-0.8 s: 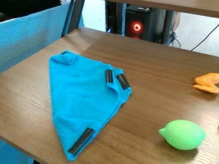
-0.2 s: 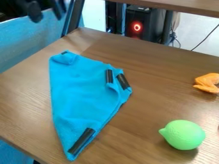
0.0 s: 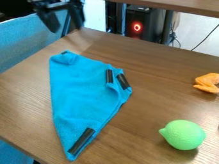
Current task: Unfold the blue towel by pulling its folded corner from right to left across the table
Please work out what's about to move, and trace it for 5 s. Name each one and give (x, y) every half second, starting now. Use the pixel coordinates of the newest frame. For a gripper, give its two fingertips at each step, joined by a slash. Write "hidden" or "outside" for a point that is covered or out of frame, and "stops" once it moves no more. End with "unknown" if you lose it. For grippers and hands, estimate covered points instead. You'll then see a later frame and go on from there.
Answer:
blue towel: (84, 98) (84, 98) (84, 98) (84, 98) (84, 98) (84, 98) (86, 98) (86, 96) (86, 98) (76, 95) (65, 97)
black robot gripper: (55, 32)/(80, 29) (77, 57)/(102, 55) (92, 73)/(114, 73) (96, 76)/(113, 76) (101, 79)/(112, 80) (105, 81)/(111, 82) (109, 77)/(114, 78) (99, 64)/(104, 64) (64, 74)/(69, 71) (25, 74)/(29, 71) (1, 74)/(6, 70)

